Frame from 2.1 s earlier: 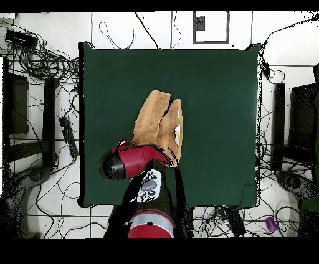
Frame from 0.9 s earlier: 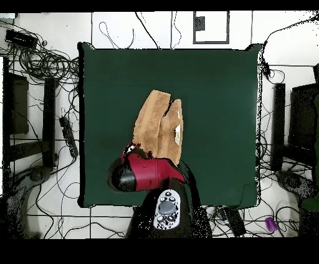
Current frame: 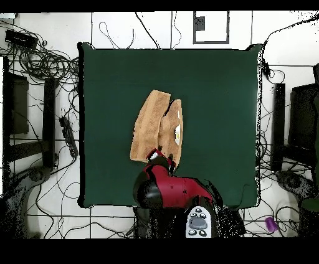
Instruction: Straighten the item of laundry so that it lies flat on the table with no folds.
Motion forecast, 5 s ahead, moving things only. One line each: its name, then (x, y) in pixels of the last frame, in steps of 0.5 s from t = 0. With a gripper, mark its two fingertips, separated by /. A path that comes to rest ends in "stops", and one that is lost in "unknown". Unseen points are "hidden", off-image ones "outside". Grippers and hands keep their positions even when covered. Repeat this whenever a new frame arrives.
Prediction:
gripper: (164, 147)/(171, 153) (165, 150)/(172, 156) (172, 149)/(179, 156) (175, 151)/(181, 157) (176, 151)/(181, 158) (182, 151)/(187, 159) (185, 149)/(189, 158) (178, 146)/(182, 155) (173, 139)/(178, 147) (166, 124)/(173, 131) (156, 106)/(163, 113)

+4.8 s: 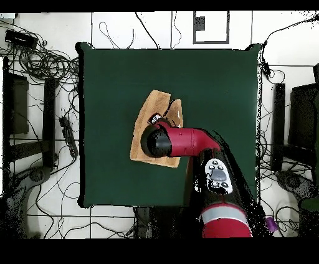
gripper: (162, 115)/(169, 122) (153, 103)/(160, 109) (142, 101)/(150, 107) (141, 103)/(149, 109) (146, 106)/(153, 112) (147, 109)/(154, 115) (151, 114)/(158, 119) (154, 116)/(162, 122) (155, 116)/(162, 122) (154, 116)/(162, 121) (152, 119)/(160, 124)

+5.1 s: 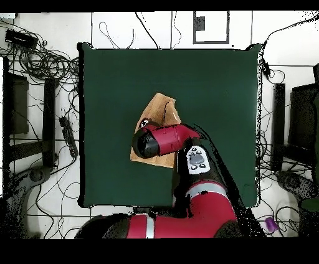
tan towel: (159, 133) (159, 133) (158, 133) (158, 133) (156, 133) (153, 131) stops
gripper: (152, 119)/(160, 124) (156, 121)/(159, 123) (158, 122)/(158, 122) (158, 121)/(158, 121) (156, 122)/(156, 122) (150, 121)/(150, 121) (149, 120)/(149, 120) (149, 120)/(149, 120) (150, 120)/(150, 120) (150, 123)/(150, 123) (149, 124)/(149, 124)

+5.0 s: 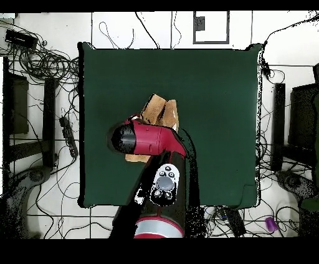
tan towel: (153, 132) (152, 133) (151, 132) (151, 131) (150, 130) (150, 129) (150, 128) (151, 127) (151, 119) (148, 112) (148, 108)
gripper: (149, 124)/(149, 124) (146, 126)/(146, 126) (142, 125)/(142, 125) (141, 121)/(141, 121) (141, 121)/(141, 121) (140, 118)/(140, 118) (137, 115)/(137, 115) (134, 111)/(134, 111) (126, 97)/(126, 97) (121, 87)/(121, 87) (123, 84)/(123, 84)

